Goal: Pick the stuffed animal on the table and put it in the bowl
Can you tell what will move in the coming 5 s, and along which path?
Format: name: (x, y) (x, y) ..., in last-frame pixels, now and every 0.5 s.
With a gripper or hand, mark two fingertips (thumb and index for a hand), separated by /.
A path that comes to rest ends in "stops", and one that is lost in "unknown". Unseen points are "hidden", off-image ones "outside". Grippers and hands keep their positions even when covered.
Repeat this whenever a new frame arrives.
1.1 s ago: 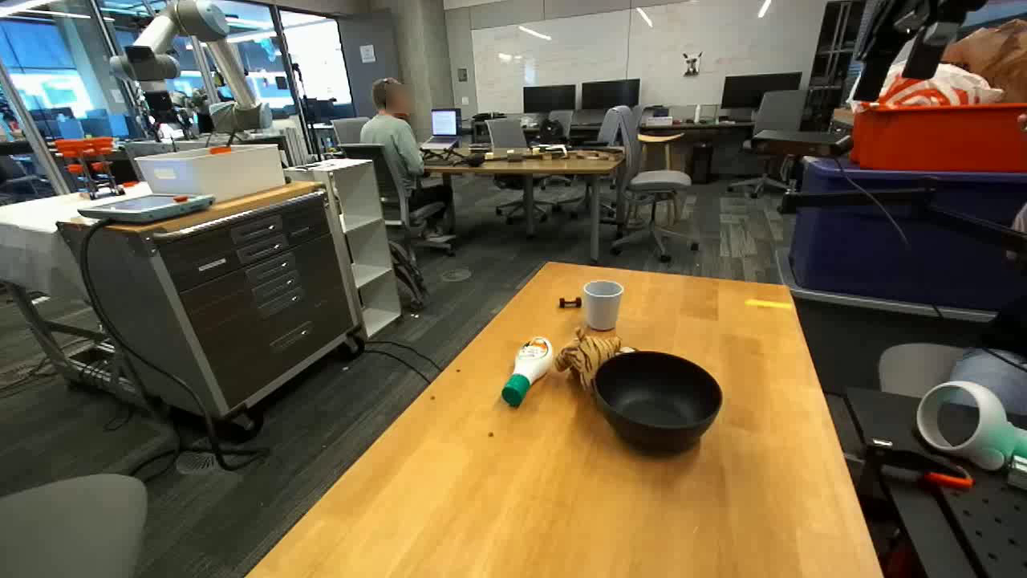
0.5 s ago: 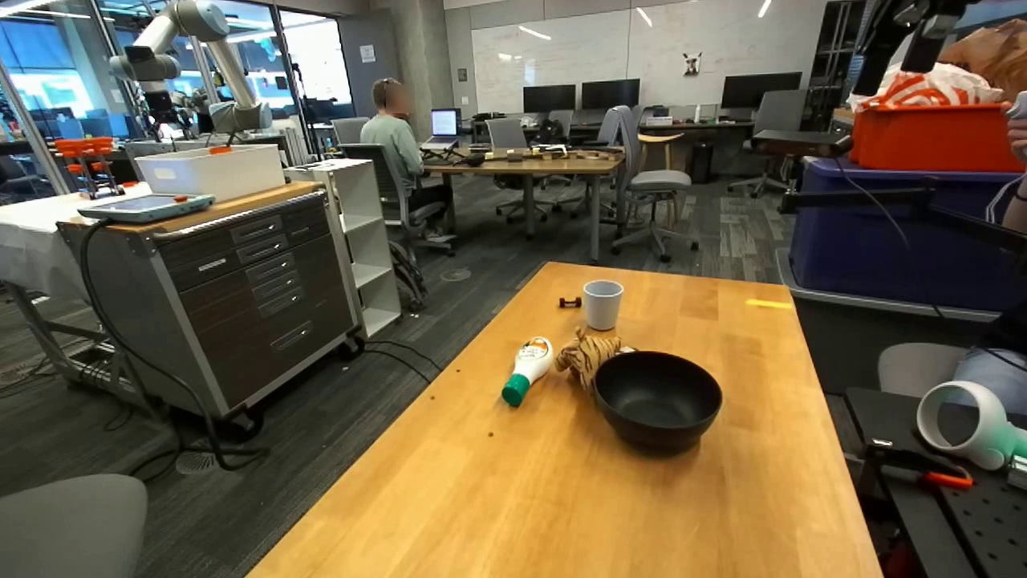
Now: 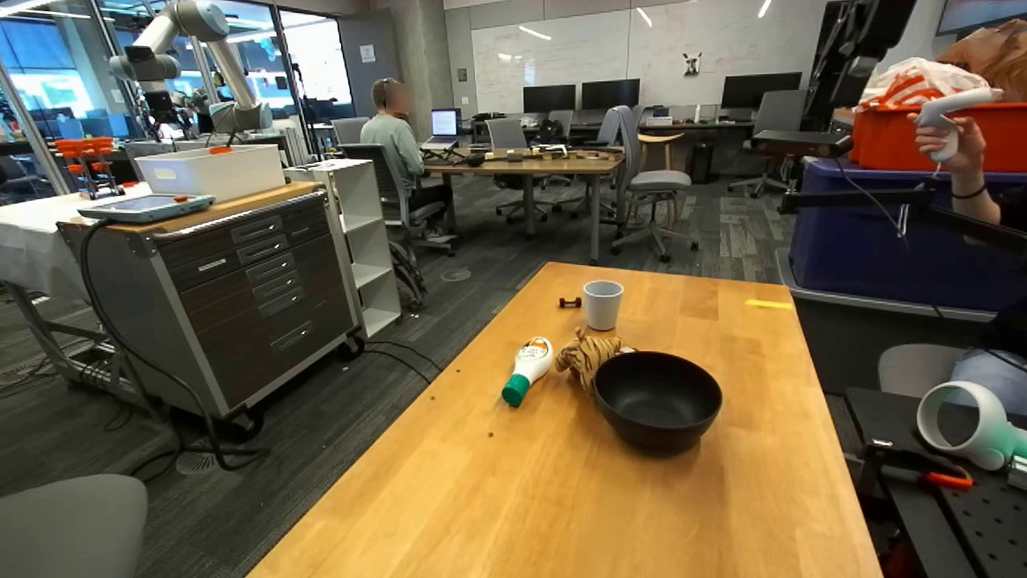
human hand: (947, 117)/(915, 119) (875, 123)/(844, 122) (843, 150)/(812, 149) (832, 178)/(800, 179) (827, 203)/(799, 204) (818, 225)/(789, 227) (807, 233)/(778, 235) (802, 243)/(774, 244) (799, 254)/(772, 255) (798, 261)/(769, 264) (796, 267)/(770, 270)
gripper: (817, 118)/(842, 108) (727, 138)/(724, 138) (650, 165)/(631, 173) (618, 205)/(595, 217) (614, 237)/(590, 253) (617, 266)/(593, 284) (621, 295)/(597, 315) (612, 306)/(588, 327) (617, 322)/(593, 344) (619, 330)/(596, 352) (617, 347)/(601, 362)

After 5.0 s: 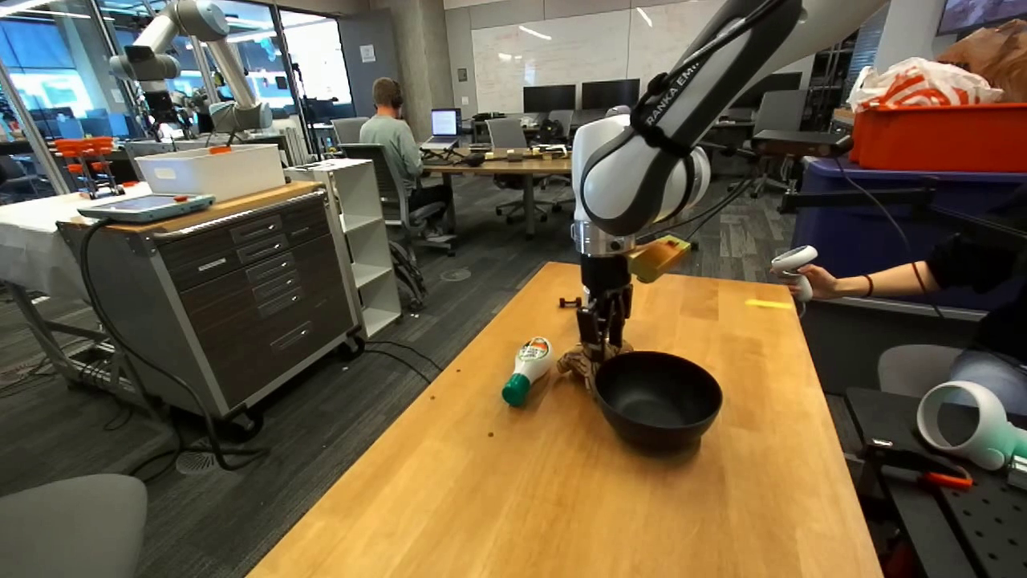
striped stuffed tiger: (592, 361) (594, 361) (592, 347) (596, 287) (627, 235) (647, 246) (656, 295) (664, 343) (665, 379) stops
human hand: (796, 267)/(770, 270) (799, 261)/(778, 267) (830, 215)/(805, 220) (900, 157)/(873, 166) (939, 159)/(907, 161) (928, 189)/(896, 188) (898, 226)/(866, 227) (870, 260)/(837, 263) (871, 252)/(833, 254) (883, 219)/(845, 220) (956, 170)/(919, 164)
gripper: (617, 347)/(601, 362) (610, 356)/(608, 358) (605, 344)/(603, 346) (604, 278)/(603, 279) (652, 218)/(651, 219) (664, 234)/(664, 235) (678, 284)/(678, 285) (683, 335)/(683, 337) (686, 368)/(683, 376) (678, 350)/(670, 370) (674, 295)/(672, 315)

